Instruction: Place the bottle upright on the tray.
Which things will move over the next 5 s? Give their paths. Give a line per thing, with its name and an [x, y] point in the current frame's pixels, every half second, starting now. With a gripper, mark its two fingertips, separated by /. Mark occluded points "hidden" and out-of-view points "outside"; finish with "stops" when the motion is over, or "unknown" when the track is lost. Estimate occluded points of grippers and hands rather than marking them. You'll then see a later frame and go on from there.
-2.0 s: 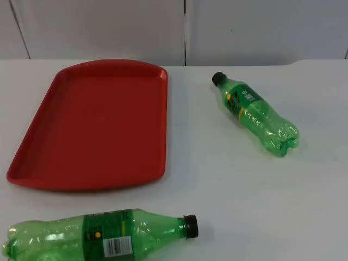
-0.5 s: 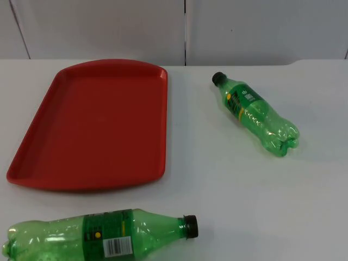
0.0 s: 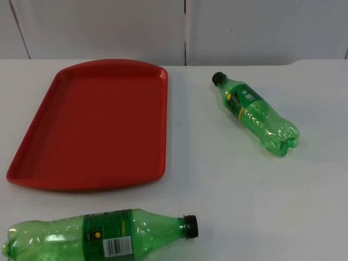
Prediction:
green plastic bottle: [97, 239] [97, 239] [97, 239] [97, 239] [97, 239] [97, 239] [97, 239] [97, 239] [97, 240] [95, 247] [90, 219]
robot's left gripper: outside outside [14, 82]/[28, 143] [69, 130]/[79, 191] [102, 173]/[105, 239] [112, 200]/outside [123, 217]/outside [125, 231]/outside [124, 234]/outside [122, 249]/outside [121, 206]/[119, 241]

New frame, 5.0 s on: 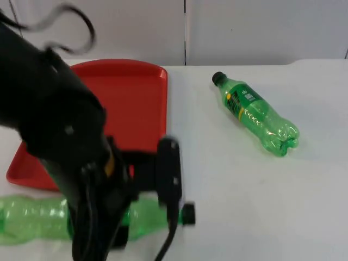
green plastic bottle: [90, 219] [136, 38] [69, 8] [63, 10] [57, 12] [56, 16] [77, 30] [81, 41] [85, 52] [88, 61] [88, 61]
robot's left gripper: [121, 206]/[119, 241] outside/[188, 32] outside outside outside outside [73, 4]/[96, 7] [83, 35]/[104, 38] [86, 39]/[107, 43] [84, 40]/[117, 48] [92, 44]/[124, 54]

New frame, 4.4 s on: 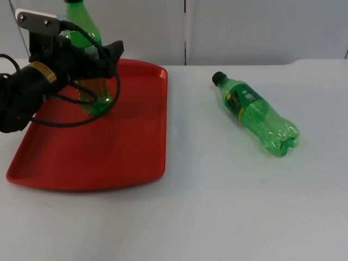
robot's left gripper: [83, 40]/[116, 47] [90, 42]/[122, 51] [89, 49]/[124, 59] [80, 60]/[116, 68] [67, 65]/[106, 72] [37, 58]/[83, 64] outside outside stops

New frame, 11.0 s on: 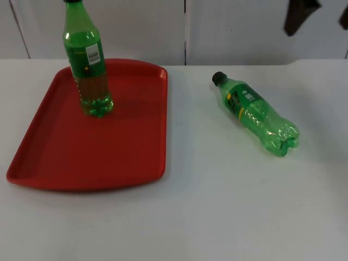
green plastic bottle: [257, 114] [257, 114] [257, 114] [257, 114] [257, 114] [260, 103] [270, 54] [291, 3] hidden [283, 1] [202, 19]
robot's right gripper: [284, 30]/[325, 26] [228, 72]/[263, 65] [228, 100]/[262, 92] [225, 113]/[259, 106] [222, 108]/[257, 104] [227, 102]/[248, 100] [232, 29]/[255, 27] outside outside outside outside

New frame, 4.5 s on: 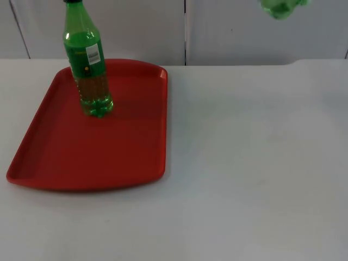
green plastic bottle: [283, 1] [202, 19] [137, 59] [91, 80] [75, 74] [66, 74] [68, 84] [70, 95] [71, 96] [77, 94] [77, 94]
robot's right gripper: outside outside [102, 45]/[132, 28] [43, 52]/[71, 36] [28, 44]/[55, 33] [33, 59]/[59, 43] [37, 82]/[62, 67] [39, 88]/[64, 73] [40, 89]/[64, 73] [43, 93]/[75, 73] [57, 101]/[89, 84]

